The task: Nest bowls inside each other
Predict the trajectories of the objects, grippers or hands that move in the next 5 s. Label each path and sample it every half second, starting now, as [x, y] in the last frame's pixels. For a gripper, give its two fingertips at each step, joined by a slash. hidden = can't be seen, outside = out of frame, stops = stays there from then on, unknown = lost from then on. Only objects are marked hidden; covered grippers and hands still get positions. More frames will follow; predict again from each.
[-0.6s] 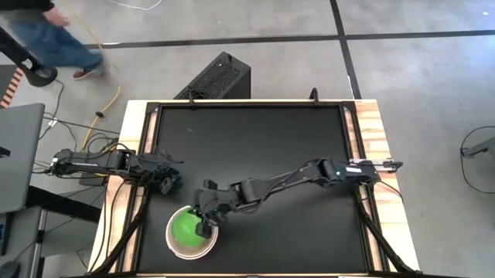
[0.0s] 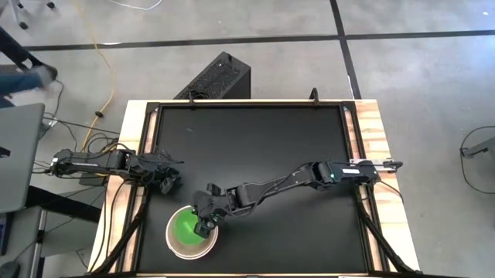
right gripper: [193, 211]/[192, 213] [195, 210]/[193, 215] [200, 208]/[197, 215] [215, 195]/[212, 207] [230, 183]/[226, 199] [255, 171]/[252, 182] [280, 160]/[278, 166] [293, 156]/[292, 161] [299, 153]/[297, 158] [302, 150]/[300, 155] [305, 147]/[303, 153]

